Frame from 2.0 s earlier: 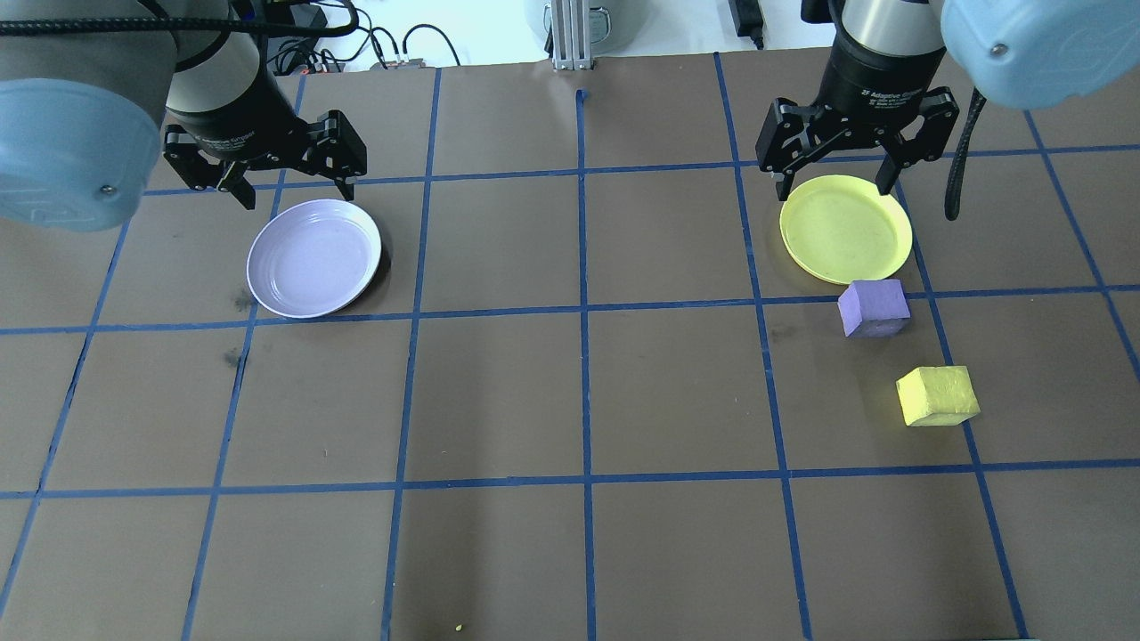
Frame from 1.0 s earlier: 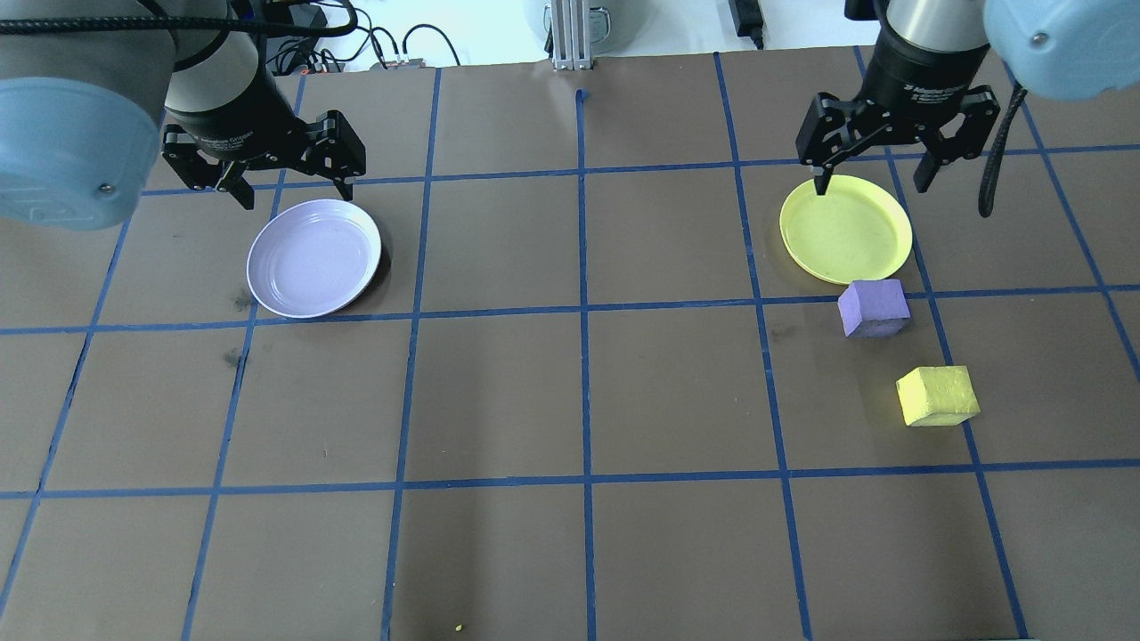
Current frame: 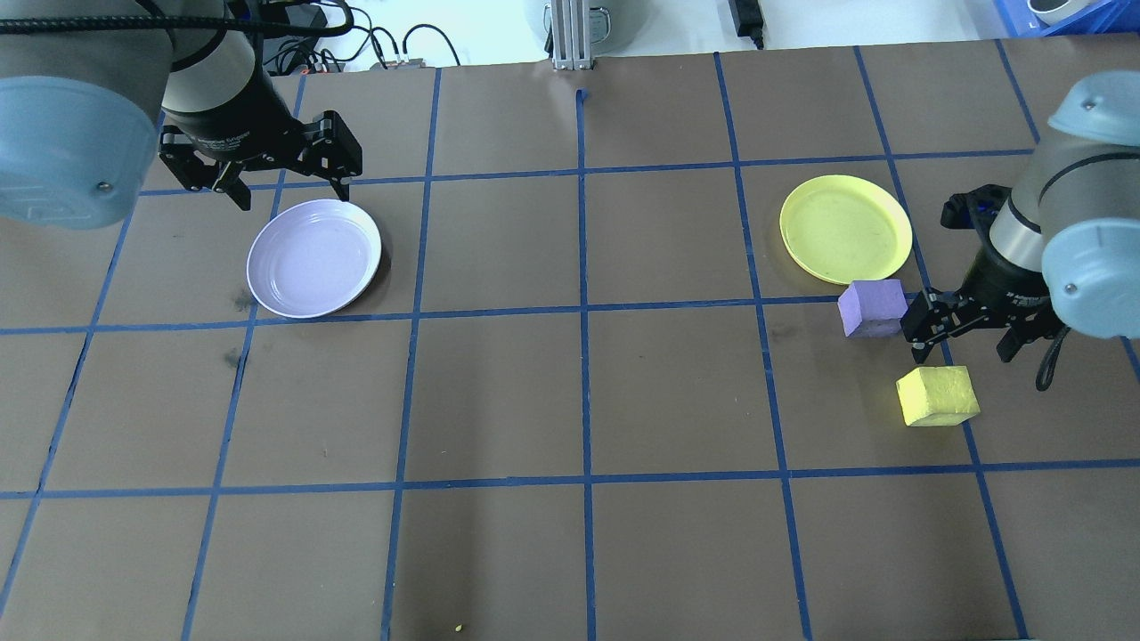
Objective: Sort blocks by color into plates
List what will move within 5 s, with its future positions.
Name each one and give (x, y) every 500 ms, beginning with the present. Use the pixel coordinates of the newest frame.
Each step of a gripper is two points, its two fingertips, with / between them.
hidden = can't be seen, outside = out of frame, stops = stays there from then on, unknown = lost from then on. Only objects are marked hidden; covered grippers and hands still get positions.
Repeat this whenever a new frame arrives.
yellow block: (937, 395) (937, 395) (939, 395) (956, 377) (989, 288) (903, 223) (866, 230) (850, 233) stops
robot's right gripper: (923, 353)/(1002, 352) (919, 391)/(985, 387) (921, 400)/(958, 398) (934, 382)/(974, 379) (966, 290)/(1014, 288) (880, 227)/(927, 222) (828, 220)/(890, 216) (826, 221)/(889, 218) (845, 252)/(911, 250) (853, 304)/(909, 306) (862, 312)/(889, 312)

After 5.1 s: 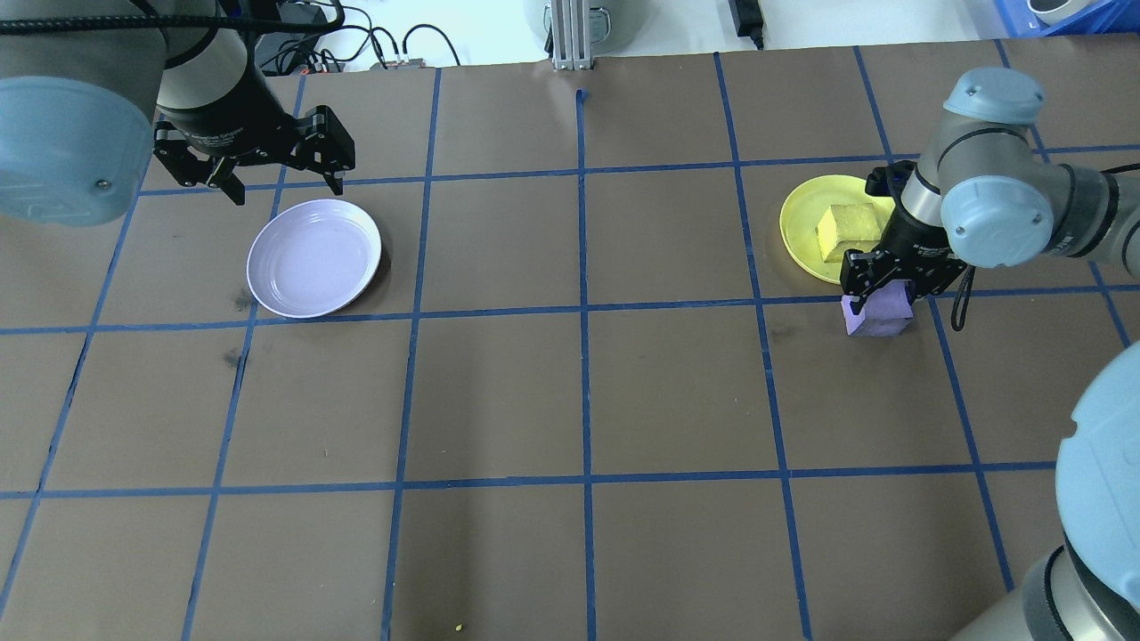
purple block: (876, 308) (850, 310) (695, 325) (568, 345) (521, 364) stops
robot's left gripper: (245, 196)/(336, 187) (239, 196)/(329, 186) (238, 197)/(328, 186) (238, 197)/(328, 187) (242, 207)/(332, 197) (258, 220)/(344, 209) (326, 240)/(407, 228) (428, 281)/(502, 274) (471, 332)/(541, 328) (479, 359)/(546, 355) (497, 369)/(535, 368)
robot's right gripper: (863, 311)/(891, 311) (836, 311)/(869, 313) (667, 327)/(714, 330) (540, 347)/(588, 347) (485, 352)/(553, 351) (496, 324)/(566, 326) (632, 258)/(709, 267) (761, 241)/(851, 252) (773, 246)/(867, 257) stops

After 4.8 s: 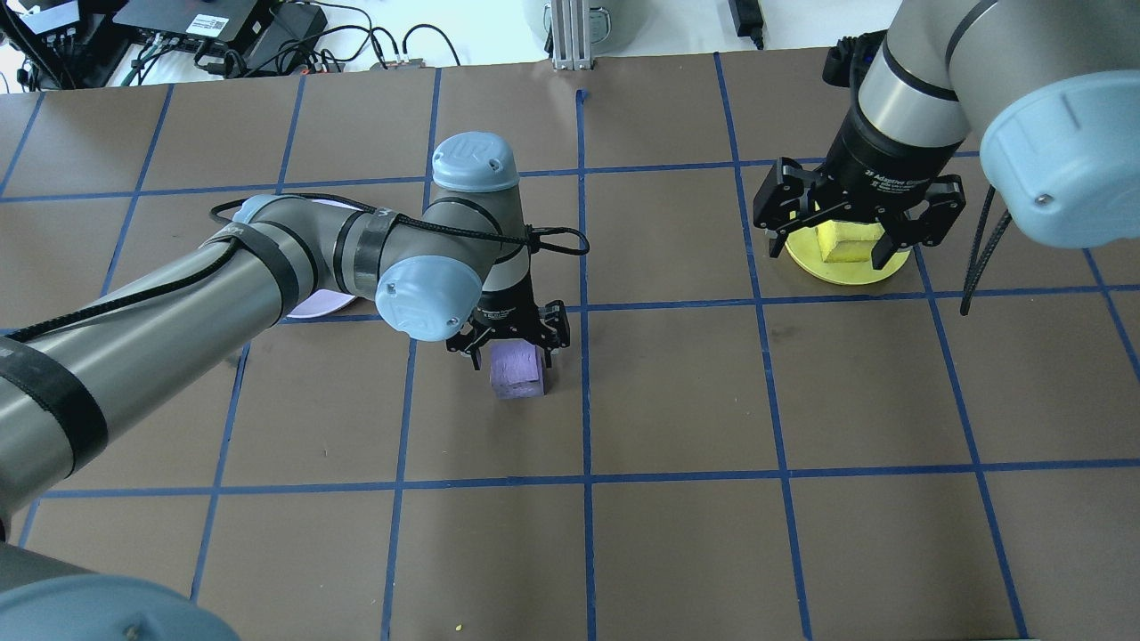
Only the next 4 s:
purple block: (517, 369) (517, 366) (496, 338) (382, 253) (319, 211) (306, 213) (302, 221) (306, 226) (308, 230)
robot's left gripper: (485, 366)/(545, 364) (517, 369)/(517, 369) (505, 345)/(505, 345) (388, 252)/(388, 252) (311, 204)/(311, 204) (271, 200)/(330, 210) (262, 208)/(322, 218) (237, 201)/(304, 208) (245, 190)/(328, 186)

